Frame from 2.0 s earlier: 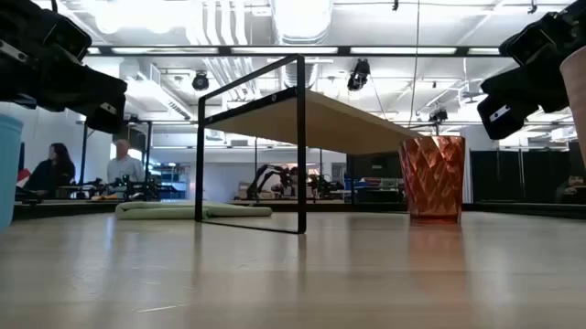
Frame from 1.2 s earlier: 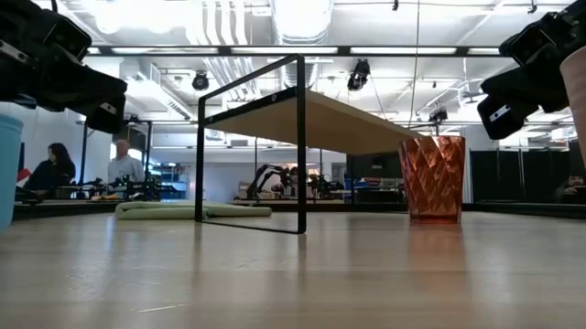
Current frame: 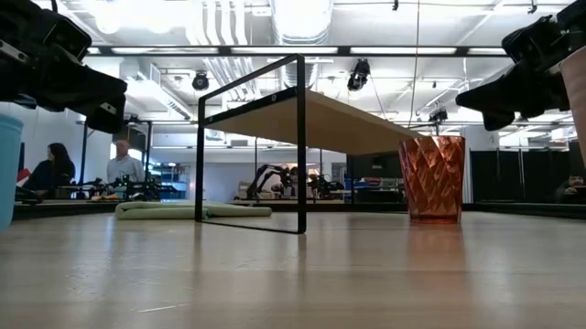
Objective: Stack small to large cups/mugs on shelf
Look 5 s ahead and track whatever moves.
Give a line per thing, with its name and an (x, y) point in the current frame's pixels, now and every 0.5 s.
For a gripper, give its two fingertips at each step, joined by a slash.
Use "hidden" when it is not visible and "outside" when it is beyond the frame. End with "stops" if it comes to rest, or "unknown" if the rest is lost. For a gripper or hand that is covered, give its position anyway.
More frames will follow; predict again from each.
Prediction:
robot's left gripper: (120, 100)/(120, 100) (120, 100)/(120, 100) (131, 95)/(131, 95) (137, 5)/(137, 5) outside outside outside outside outside outside (281, 31)/(281, 31)
robot's right gripper: (456, 101)/(456, 101) (456, 101)/(456, 101) (478, 33)/(478, 33) outside outside outside outside outside outside outside outside

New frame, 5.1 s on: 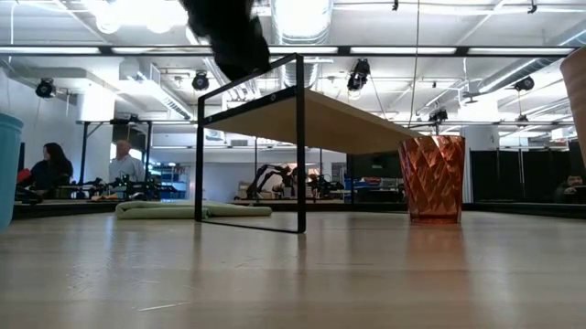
robot's left gripper: (265, 73)/(265, 73) outside outside outside outside outside outside outside outside outside outside
robot's right gripper: outside outside outside outside outside outside outside outside outside/(580, 2) outside outside/(584, 47)

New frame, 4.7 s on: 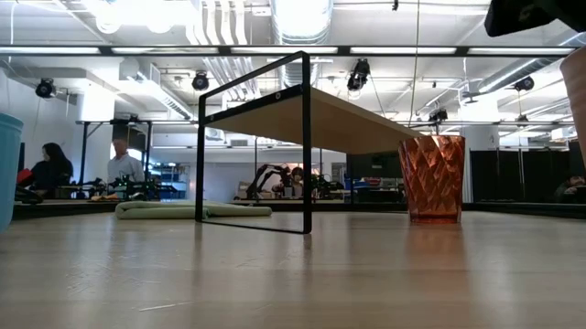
pink plastic cup: (578, 102) (578, 102) (578, 102) (576, 107) (546, 97) (480, 54) (424, 25) (407, 52) (392, 77) (387, 88) (387, 89)
robot's left gripper: outside outside outside outside outside outside outside outside (315, 3)/(315, 3) (360, 61)/(360, 61) (359, 90)/(359, 90)
robot's right gripper: outside outside outside outside outside (545, 0)/(545, 0) (438, 5)/(438, 5) (425, 40)/(425, 40) (399, 68)/(399, 68) (398, 75)/(398, 75) (399, 75)/(399, 75)

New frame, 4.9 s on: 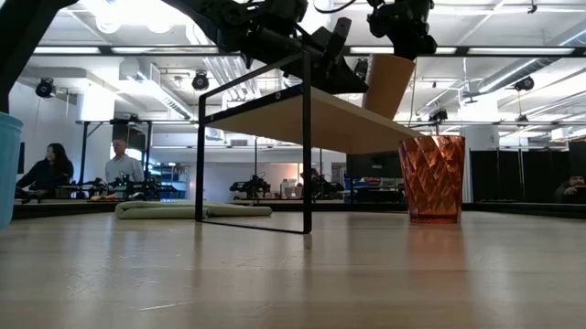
robot's left gripper: (363, 88)/(363, 88) (350, 95)/(350, 95) (351, 89)/(351, 89) (359, 99)/(359, 99) (365, 101)/(365, 101) (365, 101)/(365, 101) (366, 98)/(366, 98) stops
robot's right gripper: (399, 75)/(399, 75) (399, 75)/(399, 75) (398, 75)/(398, 75) (395, 73)/(395, 73) (393, 74)/(393, 74) (390, 84)/(390, 84) (392, 85)/(393, 85) (394, 83)/(394, 83) (391, 82)/(391, 82) stops

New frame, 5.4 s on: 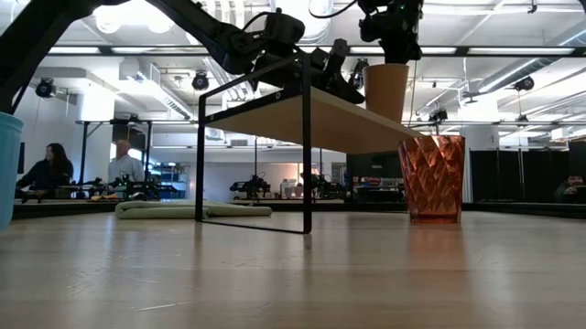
robot's left gripper: (362, 96)/(362, 96) (356, 108)/(356, 108) (355, 108)/(355, 108) (356, 103)/(356, 103) (354, 91)/(354, 91) (352, 83)/(352, 83) (326, 53)/(326, 53) outside outside (185, 25)/(185, 25) (189, 27)/(189, 27)
robot's right gripper: (388, 81)/(388, 81) (388, 80)/(388, 81) (387, 80)/(388, 82) (384, 80)/(385, 81) (388, 81)/(389, 82) (394, 75)/(395, 76) (410, 28)/(411, 29) outside (492, 62)/(494, 65) (517, 115)/(519, 117) (495, 108)/(497, 110)

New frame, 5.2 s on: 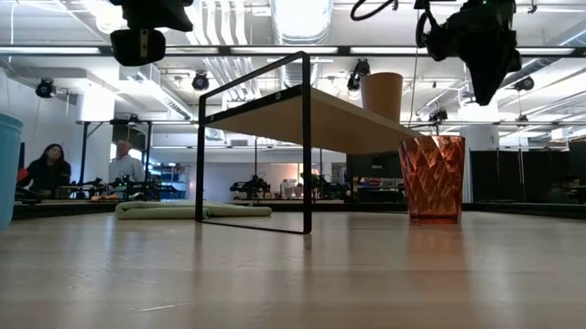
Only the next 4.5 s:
orange faceted tumbler: (433, 178) (433, 178) (433, 178) (433, 178) (433, 173) (424, 130) (379, 44) (360, 56) (353, 71) (352, 79)
robot's right gripper: (481, 103)/(482, 105) (460, 120)/(462, 122) (457, 135)/(461, 136) (453, 138)/(457, 139) (451, 151)/(453, 151) (444, 112)/(444, 112) (396, 33)/(396, 33) (373, 49)/(373, 49) (366, 55)/(366, 55) (365, 59)/(367, 61)

